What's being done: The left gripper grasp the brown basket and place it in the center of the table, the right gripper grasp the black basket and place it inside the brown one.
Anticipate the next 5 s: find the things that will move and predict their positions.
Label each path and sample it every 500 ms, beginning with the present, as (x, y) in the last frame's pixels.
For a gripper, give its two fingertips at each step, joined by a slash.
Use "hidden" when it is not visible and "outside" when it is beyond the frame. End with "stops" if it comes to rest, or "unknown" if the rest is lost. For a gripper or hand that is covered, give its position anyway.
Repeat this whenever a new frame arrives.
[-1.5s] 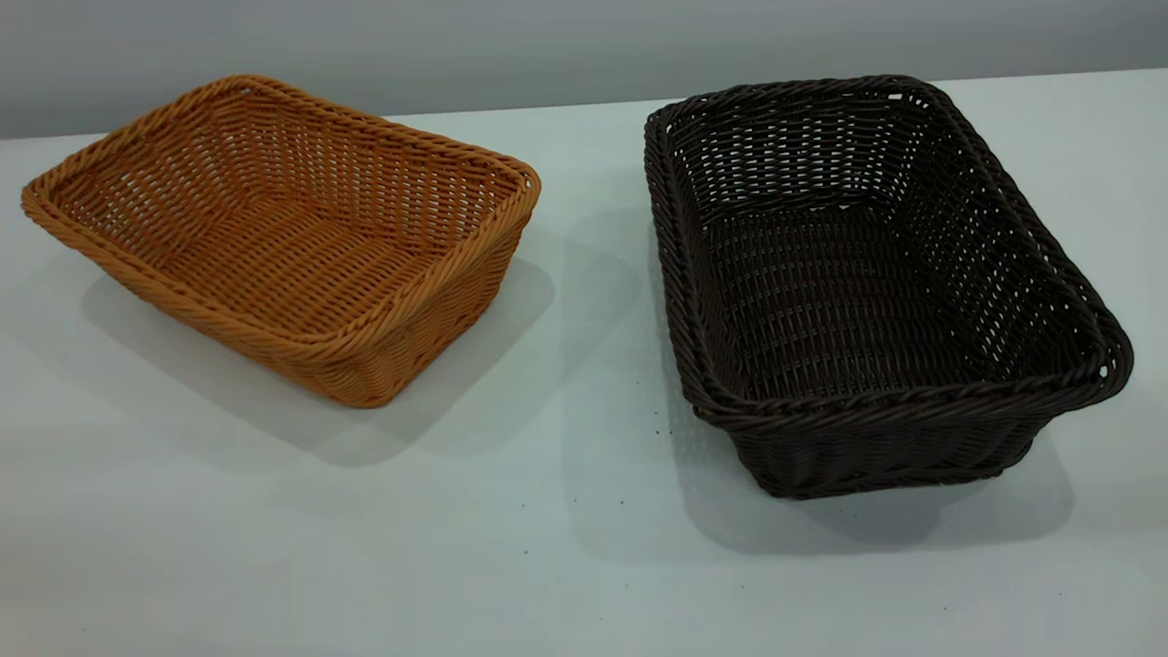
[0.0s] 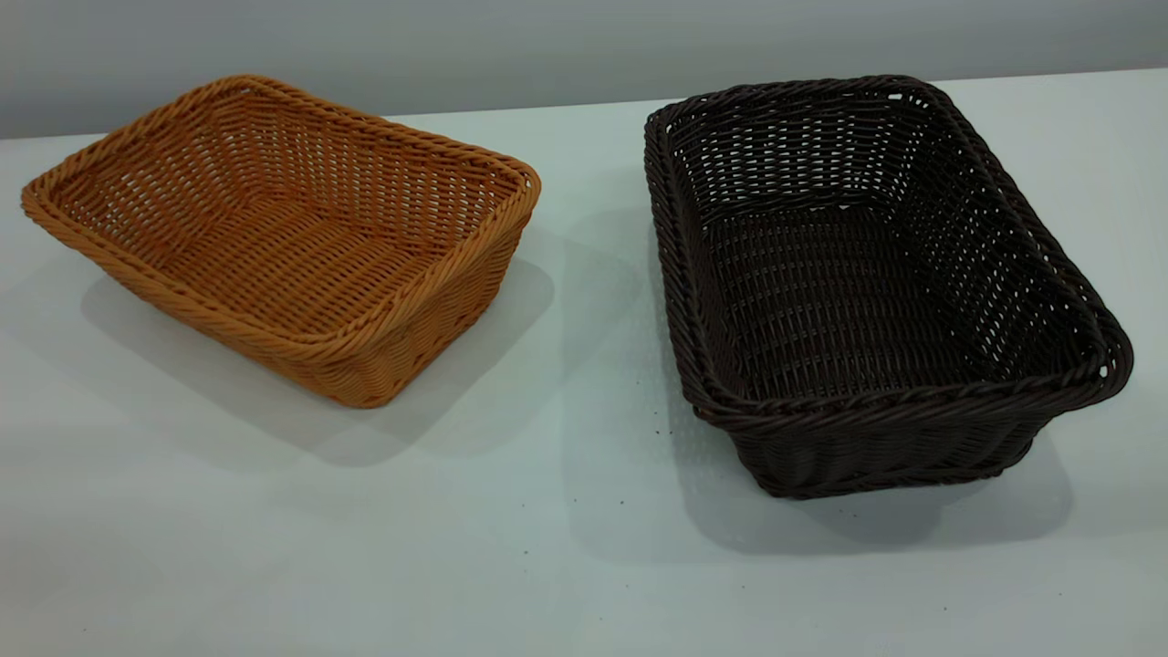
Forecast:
robot's left gripper: outside outside outside outside outside outside/(6, 113) (69, 202)/(87, 267) (145, 190)/(168, 252) (225, 187)/(244, 254) (266, 174)/(284, 244) (269, 182)/(286, 252)
robot's right gripper: outside outside outside outside outside outside outside outside (956, 97)/(978, 166) (885, 363)/(908, 429) (848, 444)/(874, 506)

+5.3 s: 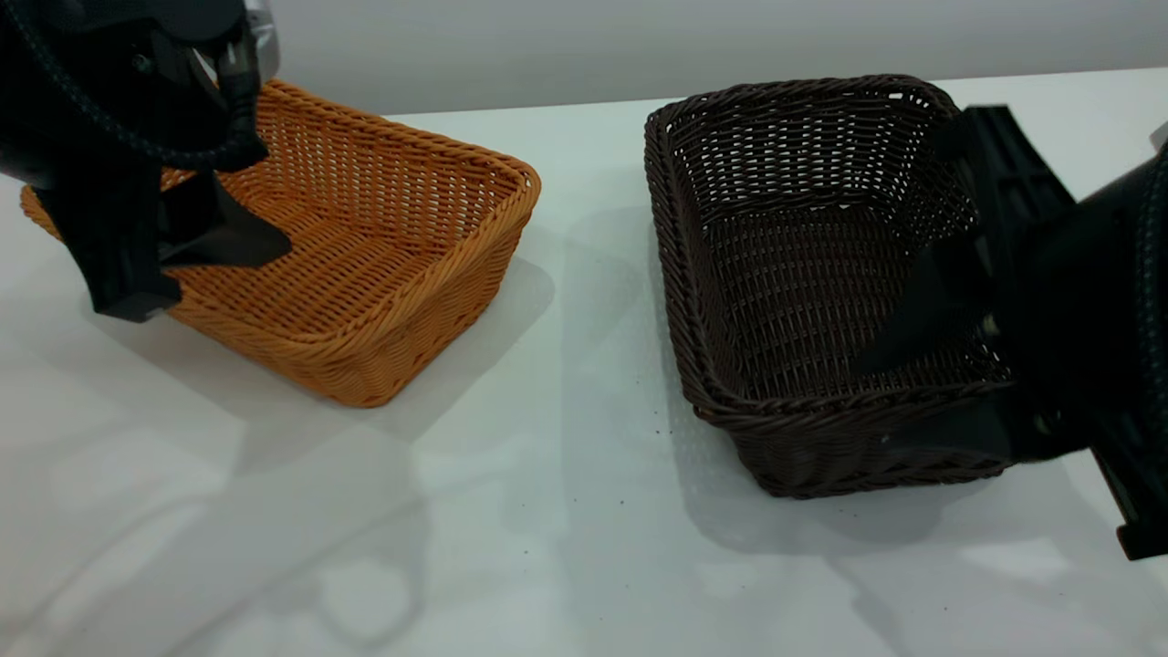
black wicker basket: (880, 285) (880, 285) (880, 285) (880, 285) (863, 275) (854, 270) (854, 270) (852, 270) (849, 271) (846, 272) (869, 272)
robot's left gripper: (271, 183)/(288, 252) (282, 179)/(299, 250) (282, 178)/(299, 249) (281, 177)/(298, 248) (280, 178)/(299, 248) (279, 184)/(297, 254) (278, 184)/(297, 254) (277, 189)/(296, 258) (276, 194)/(294, 262) (254, 230)/(261, 296) (154, 290)/(150, 352)
robot's right gripper: (812, 427)/(839, 487) (801, 402)/(838, 476) (804, 425)/(844, 506) (830, 411)/(865, 490) (819, 406)/(853, 481) (775, 444)/(806, 514) (823, 420)/(847, 488) (837, 448)/(863, 515) (858, 459)/(866, 482) (909, 438)/(921, 460) (991, 417)/(1007, 436)

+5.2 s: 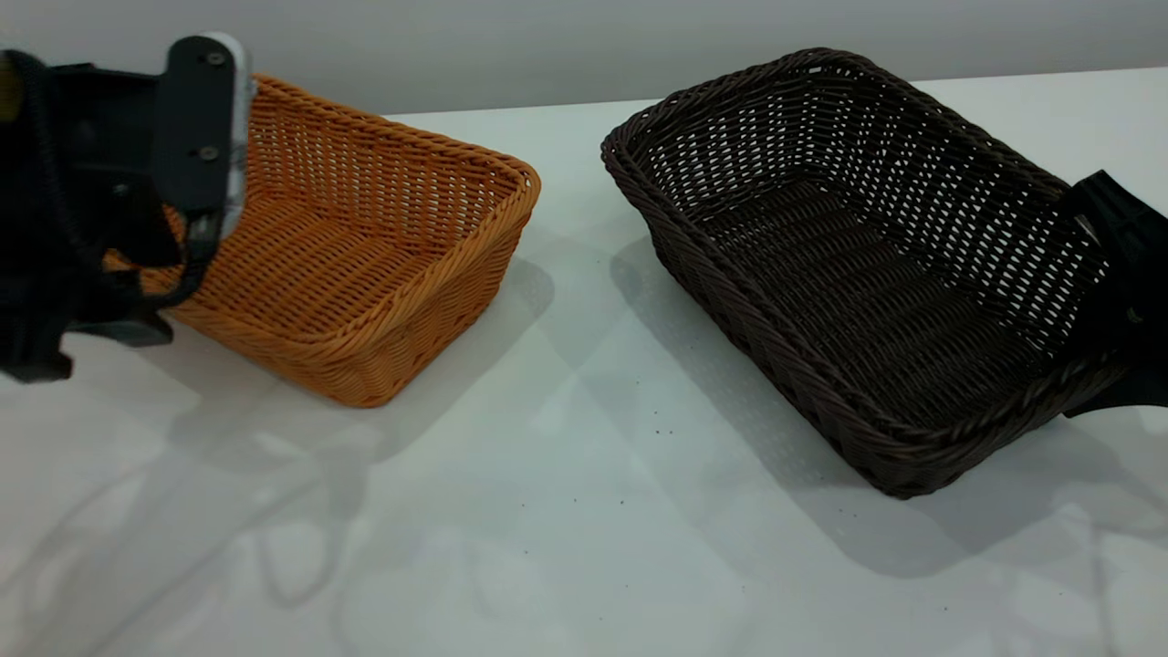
brown wicker basket: (285, 241) (284, 241) (279, 239) (273, 238) (264, 243) (277, 258) (382, 304) (501, 317) (581, 313) (570, 327) (591, 343)
black wicker basket: (878, 270) (876, 272) (870, 274) (864, 277) (903, 184) (943, 81) (951, 27) (944, 13) stops
robot's left gripper: (173, 277)/(165, 337) (184, 281)/(173, 338) (227, 309)/(207, 363) (272, 347)/(258, 376) (265, 339)/(260, 352) (313, 362)/(309, 376) (461, 451)/(458, 466) (630, 484)/(631, 501) (712, 476)/(714, 492) (706, 478)/(709, 506) (688, 435)/(688, 538)
robot's right gripper: (992, 417)/(1009, 436) (991, 417)/(1008, 435) (989, 418)/(1006, 437) (990, 418)/(1007, 436) (991, 323)/(1006, 339) (1061, 162)/(1077, 178) (1065, 25)/(1082, 39) (1049, 36)/(1065, 49) stops

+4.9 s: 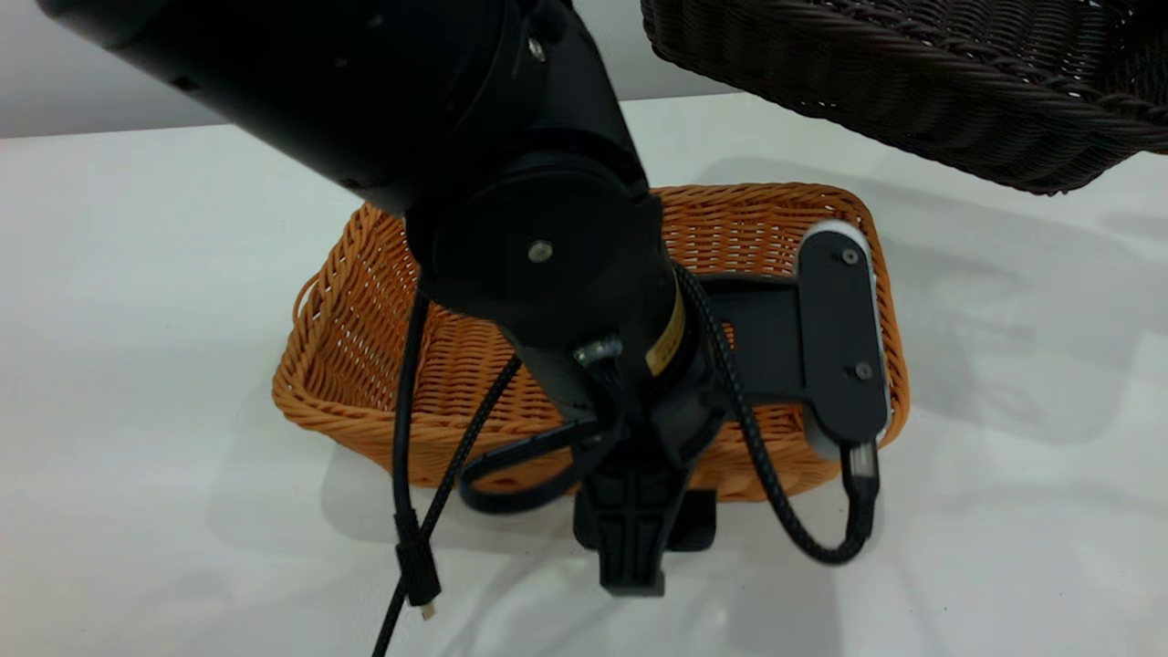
black wicker basket: (944, 11) (934, 12) (749, 75) (580, 151) (548, 215) (556, 244) (563, 252) stops
robot's left gripper: (687, 449)/(688, 546) (765, 320)/(761, 442) outside outside stops
robot's right gripper: (1051, 33)/(1068, 46) (1044, 39)/(1061, 52) (927, 68)/(945, 79) (733, 166)/(754, 174) (719, 267)/(739, 274) (724, 276)/(744, 283) (719, 272)/(748, 282) (686, 256)/(777, 287) (712, 154)/(805, 176) (758, 94)/(837, 101) (808, 8)/(809, 8)

